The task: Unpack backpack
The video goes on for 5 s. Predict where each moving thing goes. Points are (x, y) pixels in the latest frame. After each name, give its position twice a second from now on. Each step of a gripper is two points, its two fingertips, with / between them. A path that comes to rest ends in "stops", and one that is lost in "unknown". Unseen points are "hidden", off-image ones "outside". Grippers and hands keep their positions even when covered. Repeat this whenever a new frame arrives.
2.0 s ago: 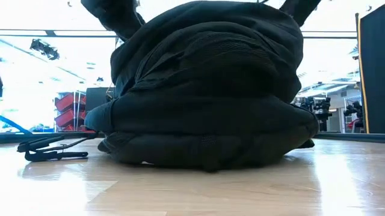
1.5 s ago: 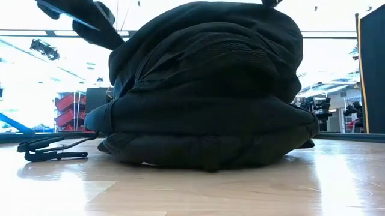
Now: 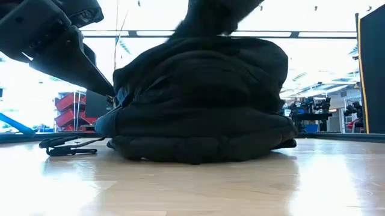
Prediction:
black backpack: (199, 104) (204, 105) (209, 107) (212, 107) (206, 100) (201, 93) (199, 86) (201, 90) (206, 96) (207, 97) (210, 95)
robot's left gripper: (115, 94)/(111, 92) (136, 82)/(136, 81) (153, 73)/(156, 73) (127, 51)/(125, 46) (106, 94)/(106, 95) (106, 104)/(107, 104) (116, 91)/(114, 89) (121, 81)/(120, 80) (121, 84)/(115, 84) (124, 83)/(126, 85) (124, 83)/(126, 85)
robot's right gripper: (160, 50)/(163, 53) (160, 32)/(162, 42) (176, 83)/(180, 82) (173, 77)/(173, 77) (161, 59)/(161, 59) (152, 38)/(152, 38) (151, 36)/(151, 36) (154, 42)/(154, 42) (163, 52)/(163, 52) (164, 52)/(164, 52) (169, 42)/(169, 42)

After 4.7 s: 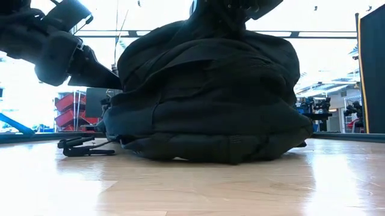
black backpack: (208, 97) (212, 93) (216, 90) (218, 88) (220, 89) (222, 90) (229, 94) (236, 94) stops
robot's left gripper: (124, 83)/(126, 85) (124, 84)/(125, 85) (117, 97)/(117, 99) (106, 115)/(105, 116) (104, 110)/(101, 109) (110, 137)/(107, 139) (119, 123)/(117, 124) (132, 98)/(132, 100) (144, 90)/(145, 92) (144, 99)/(145, 102) (139, 125)/(137, 127)
robot's right gripper: (166, 56)/(166, 56) (174, 30)/(174, 30) (184, 40)/(184, 40) (186, 43)/(186, 43) (186, 45)/(186, 45) (187, 45)/(186, 45) (198, 51)/(198, 51) (206, 52)/(206, 52) (200, 49)/(200, 49) stops

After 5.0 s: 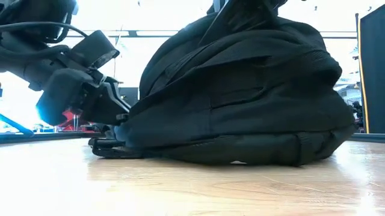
black backpack: (238, 95) (235, 92) (235, 91) (234, 92) (231, 95) (228, 96) (224, 96) (223, 96) (217, 96) (212, 95) (201, 92)
robot's left gripper: (139, 125)/(137, 127) (142, 115)/(138, 116) (159, 80)/(157, 80) (154, 95)/(152, 96) (144, 120)/(141, 121) (140, 126)/(132, 132) (141, 122)/(128, 130) (136, 136)/(119, 145) (125, 139)/(125, 140) (129, 89)/(129, 89) (129, 74)/(129, 74)
robot's right gripper: (200, 49)/(199, 49) (193, 51)/(192, 51) (193, 53)/(192, 53) (193, 53)/(193, 53) (193, 53)/(193, 54) (193, 53)/(193, 53) (192, 52)/(192, 52) (191, 51)/(191, 52) (191, 52)/(190, 53) (190, 64)/(190, 65) (193, 68)/(193, 68)

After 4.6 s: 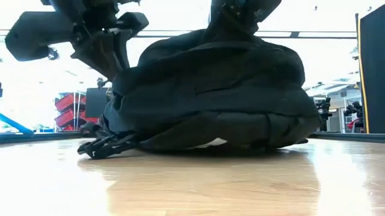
black backpack: (211, 95) (199, 92) (186, 89) (192, 91) (186, 94) (189, 95) (192, 96) (192, 101) (192, 105) stops
robot's left gripper: (131, 84)/(131, 84) (129, 74)/(129, 74) (133, 71)/(133, 71) (135, 69)/(135, 69) (123, 76)/(123, 76) (131, 74)/(131, 74) (150, 55)/(150, 55) (163, 41)/(163, 41) (162, 42)/(162, 42) (135, 69)/(135, 69) (133, 83)/(131, 85)
robot's right gripper: (190, 66)/(190, 66) (194, 64)/(194, 64) (197, 38)/(197, 38) (202, 39)/(205, 38) (211, 45)/(214, 43) (165, 1)/(167, 6) (150, 48)/(155, 51) (154, 61)/(159, 64) (158, 69)/(158, 70) (165, 77)/(165, 77) (165, 78)/(165, 78)

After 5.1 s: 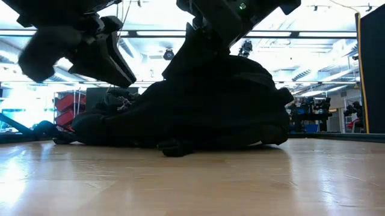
robot's left gripper: (134, 80)/(132, 83) (130, 76)/(127, 77) (134, 90)/(131, 92) (137, 90)/(135, 92) (142, 89)/(140, 90) (144, 101)/(143, 103) (146, 97)/(145, 99) (146, 97)/(146, 99) (160, 75)/(160, 75) (162, 52)/(162, 52) (164, 26)/(164, 26)
robot's right gripper: (165, 78)/(165, 78) (166, 79)/(166, 79) (166, 79)/(166, 79) (166, 79)/(166, 79) (166, 79)/(166, 79) (166, 79)/(166, 79) (167, 80)/(167, 80) (167, 80)/(167, 80) (168, 82)/(168, 82) (176, 90)/(177, 91) (165, 77)/(167, 79)

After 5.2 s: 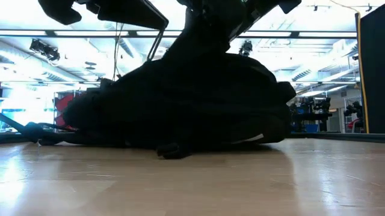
black backpack: (185, 103) (178, 97) (166, 94) (160, 100) (161, 107) (160, 110) (160, 112) (159, 112) (160, 112) stops
robot's left gripper: (166, 21)/(166, 21) outside outside (157, 9)/(157, 9) (130, 24)/(130, 24) (119, 41)/(119, 41) (101, 105)/(101, 105) (97, 120)/(97, 120) (101, 123)/(101, 123) (114, 118)/(113, 118) (104, 133)/(104, 133)
robot's right gripper: (159, 69)/(162, 73) (152, 60)/(156, 65) (145, 42)/(146, 52) (157, 60)/(157, 68) (155, 45)/(154, 56) (159, 37)/(157, 52) (145, 63)/(145, 76) (129, 101)/(131, 109) (131, 94)/(131, 107) (128, 103)/(128, 106) (162, 118)/(162, 118)

